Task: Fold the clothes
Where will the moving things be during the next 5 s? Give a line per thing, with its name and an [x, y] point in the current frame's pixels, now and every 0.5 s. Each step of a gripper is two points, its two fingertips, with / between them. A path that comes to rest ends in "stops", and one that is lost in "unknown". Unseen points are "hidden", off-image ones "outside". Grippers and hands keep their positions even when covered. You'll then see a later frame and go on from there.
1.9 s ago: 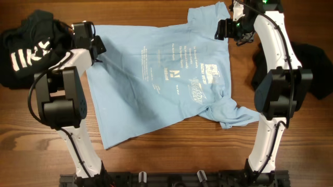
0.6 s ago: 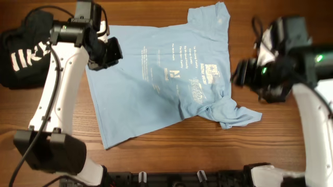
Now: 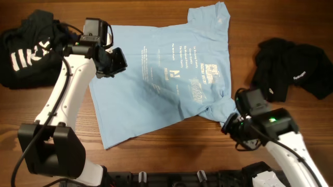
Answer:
light blue t-shirt: [162, 76] [162, 76] [162, 76] [162, 76] [163, 77] [163, 77] [163, 77] [168, 84] [168, 84] [166, 83] [167, 81]
robot's left gripper: [118, 69]/[124, 66] [127, 70]/[133, 68] [128, 69]/[135, 67] stops
robot's right gripper: [224, 130]/[236, 139] [229, 121]/[237, 131] [238, 138]/[238, 138] [228, 122]/[236, 130] [225, 125]/[234, 132] [223, 126]/[232, 133] [226, 129]/[226, 129] [227, 140]/[229, 140] [233, 133]/[233, 133] [226, 110]/[226, 110] [230, 80]/[230, 80]

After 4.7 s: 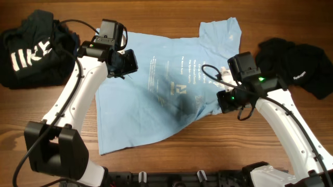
light blue t-shirt: [166, 83] [168, 79] [168, 78] [167, 78] [167, 78] [166, 78] [158, 76] [147, 74] stops
robot's left gripper: [126, 69]/[134, 66] [126, 68]/[135, 65] [126, 66]/[135, 64] [128, 89]/[138, 86] [140, 125]/[148, 122] [138, 122]/[142, 120] [115, 115]/[120, 110] [92, 110]/[96, 104] [91, 100]/[98, 93] [95, 82]/[103, 78] [109, 78]/[120, 77]
robot's right gripper: [223, 103]/[224, 103] [236, 69]/[237, 69] [235, 80]/[242, 55] [206, 71]/[231, 58] [197, 70]/[221, 60] [196, 70]/[220, 60] [196, 70]/[219, 60] [199, 76]/[223, 68] [197, 89]/[221, 88] [196, 75]/[209, 75] [191, 65]/[209, 63]

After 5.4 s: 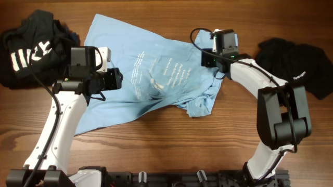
light blue t-shirt: [145, 74] [145, 74] [145, 74] [146, 74] [148, 75] [150, 78] [152, 83] stops
robot's right gripper: [204, 55]/[220, 55] [203, 59]/[217, 59] [209, 60]/[209, 60] [214, 47]/[214, 47] [222, 63]/[222, 63] [214, 121]/[214, 121] [188, 145]/[195, 141] [185, 124]/[202, 118] [201, 79]/[202, 79] [212, 73]/[212, 73] [207, 84]/[207, 84]

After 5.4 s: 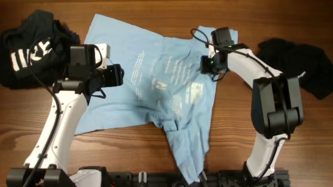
light blue t-shirt: [153, 84] [163, 77] [169, 74] [172, 73] stops
robot's left gripper: [106, 73]/[122, 72] [106, 70]/[122, 69] [106, 74]/[122, 72] [107, 88]/[123, 84] [86, 111]/[107, 97] [87, 120]/[103, 108] [91, 124]/[104, 114] [89, 125]/[103, 114] [88, 121]/[103, 110] stops
robot's right gripper: [205, 70]/[205, 70] [226, 52]/[226, 52] [221, 49]/[242, 51] [220, 46]/[240, 52] [206, 74]/[231, 79] [197, 102]/[215, 105] [196, 103]/[211, 106] [205, 108]/[205, 108] [206, 118]/[206, 118] [196, 114]/[212, 114] [195, 112]/[211, 113]

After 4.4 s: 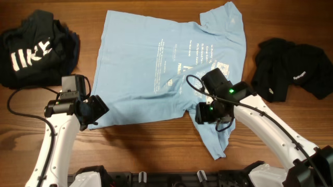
robot's left gripper: [88, 119]/[103, 108] [88, 119]/[103, 108] [88, 119]/[103, 108] [88, 119]/[103, 108] [88, 119]/[103, 108] [88, 119]/[103, 108] [87, 119]/[102, 108] [83, 115]/[97, 103] [85, 117]/[98, 106] [96, 131]/[109, 120] [97, 124]/[109, 114]
robot's right gripper: [196, 119]/[211, 118] [196, 113]/[211, 114] [199, 109]/[208, 110] [206, 114]/[207, 114] [209, 120]/[210, 120] [209, 120]/[209, 120] [200, 132]/[200, 132] [183, 150]/[196, 142] [199, 133]/[217, 133] [209, 132]/[230, 137] [207, 144]/[227, 152]

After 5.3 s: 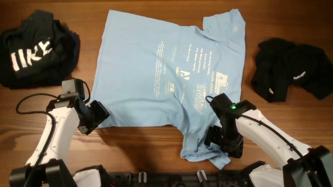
light blue t-shirt: [172, 79] [172, 79] [172, 79] [172, 79] [173, 79] [175, 74] [175, 68] [175, 67] [172, 71] [171, 69] [171, 63]
robot's left gripper: [96, 125]/[107, 116] [93, 125]/[104, 116] [94, 127]/[105, 118] [96, 124]/[101, 119] [99, 119]/[99, 119] [90, 94]/[90, 94] [82, 83]/[82, 83] [84, 73]/[84, 73] [80, 94]/[80, 94] [79, 80]/[79, 80] [80, 65]/[80, 65]
robot's right gripper: [208, 148]/[227, 155] [208, 140]/[227, 149] [214, 139]/[225, 145] [214, 140]/[225, 145] [217, 138]/[217, 138] [225, 110]/[225, 110] [245, 110]/[245, 110] [246, 112]/[247, 112] [248, 117]/[248, 117] [245, 95]/[245, 95] [247, 87]/[247, 87]

